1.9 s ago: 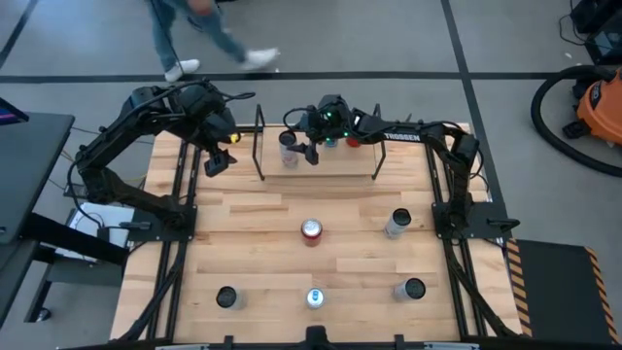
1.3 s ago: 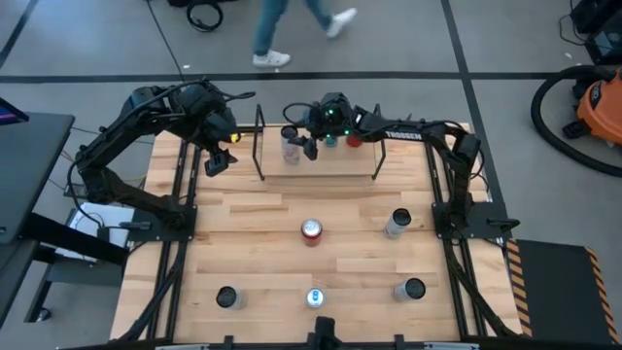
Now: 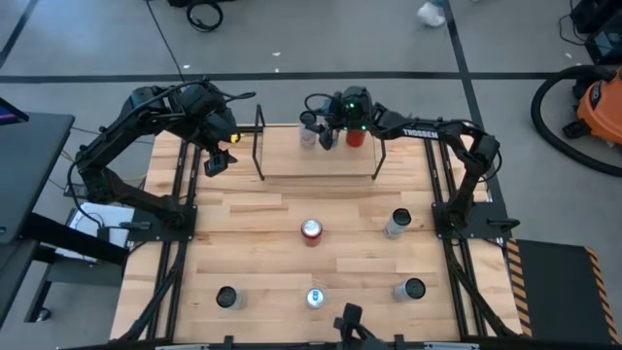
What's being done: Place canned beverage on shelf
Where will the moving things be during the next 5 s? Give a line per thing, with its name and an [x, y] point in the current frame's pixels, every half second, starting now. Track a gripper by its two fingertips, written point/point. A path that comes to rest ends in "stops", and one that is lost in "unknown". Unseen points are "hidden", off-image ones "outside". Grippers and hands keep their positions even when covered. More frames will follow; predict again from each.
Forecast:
robot's right gripper: [307, 125]/[312, 113] [307, 127]/[312, 114] [307, 129]/[313, 114] [306, 131]/[312, 114] [304, 134]/[311, 112] [301, 134]/[306, 112] [325, 150]/[327, 125] [358, 189]/[357, 164] [387, 203]/[394, 177] [400, 223]/[408, 197] [400, 228]/[408, 203]

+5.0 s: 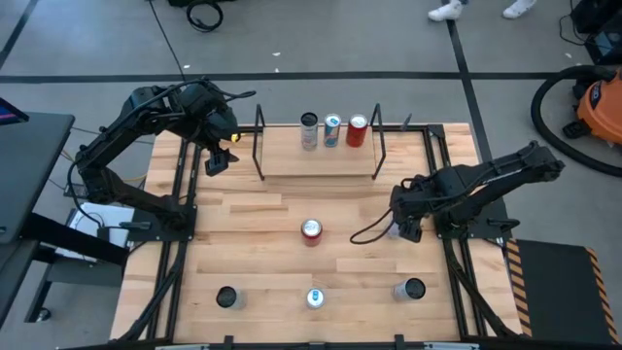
silver can with black lid: [398, 224] [398, 224] [396, 224] [374, 203] [349, 180] [321, 161] [312, 159] [303, 157] stops
robot's left gripper: [235, 141]/[238, 160] [235, 140]/[239, 159] [236, 139]/[240, 158] [238, 140]/[242, 158] [244, 141]/[247, 160] [233, 133]/[237, 151] [223, 124]/[229, 142] stops
robot's right gripper: [400, 228]/[408, 203] [395, 229]/[401, 205] [395, 229]/[399, 213] [379, 215]/[381, 199] [349, 183]/[349, 166] [313, 160]/[312, 143] [298, 160]/[295, 143] [305, 162]/[303, 146] [307, 155]/[306, 140] stops

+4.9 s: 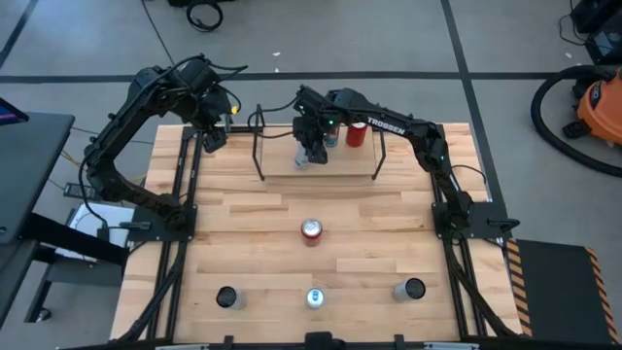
robot's right gripper: [305, 156]/[305, 139] [304, 155]/[304, 138] [303, 157]/[303, 140] [303, 159]/[303, 142] [302, 157]/[301, 138] [308, 150]/[307, 129] [320, 158]/[320, 145] [318, 154]/[318, 150] [309, 151]/[309, 148] [310, 156]/[310, 154] [306, 157]/[306, 155]

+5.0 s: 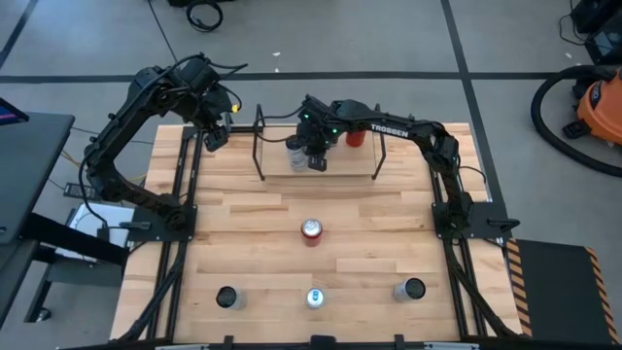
robot's left gripper: [222, 119]/[229, 136] [222, 119]/[230, 135] [233, 123]/[239, 138] [248, 139]/[251, 157] [271, 145]/[272, 163] [278, 134]/[279, 152] [285, 134]/[286, 151] [284, 131]/[287, 148] [282, 134]/[284, 150] [284, 136]/[287, 151] [281, 131]/[283, 147]
robot's right gripper: [306, 157]/[306, 155] [297, 155]/[298, 153] [294, 155]/[294, 153] [297, 147]/[298, 146] [326, 129]/[326, 127] [338, 122]/[338, 120] [340, 124]/[340, 122] [342, 129]/[342, 127] stops

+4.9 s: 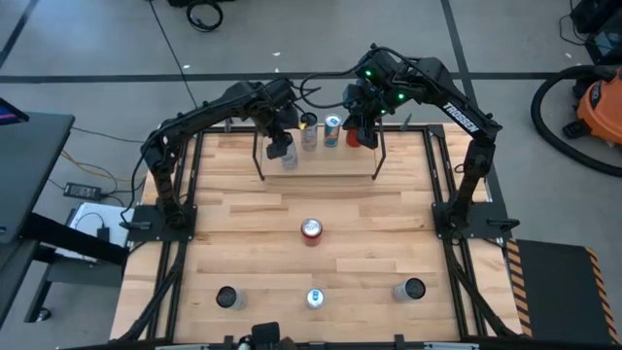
robot's left gripper: [282, 133]/[285, 149] [276, 115]/[280, 131] [280, 122]/[284, 137] [280, 115]/[284, 131] [276, 122]/[280, 138] [278, 135]/[280, 151] [282, 140]/[284, 157] [278, 135]/[282, 152] [275, 126]/[280, 146] stops
robot's right gripper: [343, 131]/[343, 129] [343, 131]/[343, 129] [343, 131]/[343, 129] [343, 131]/[343, 129] [343, 131]/[343, 129] [342, 128]/[342, 126] [335, 122]/[336, 120] [315, 95]/[316, 93] [304, 64]/[305, 62] [303, 58]/[304, 55] [303, 57]/[304, 54]

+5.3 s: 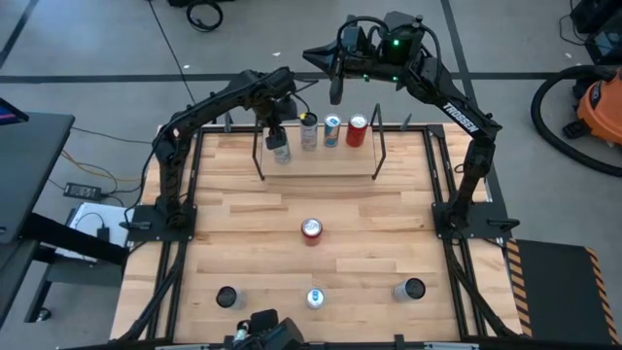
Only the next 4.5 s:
silver can with black lid: [280, 146] [280, 145] [281, 143] [278, 133] stops
robot's left gripper: [278, 125]/[282, 146] [275, 127]/[278, 146] [276, 128]/[279, 143] [272, 118]/[277, 132] stops

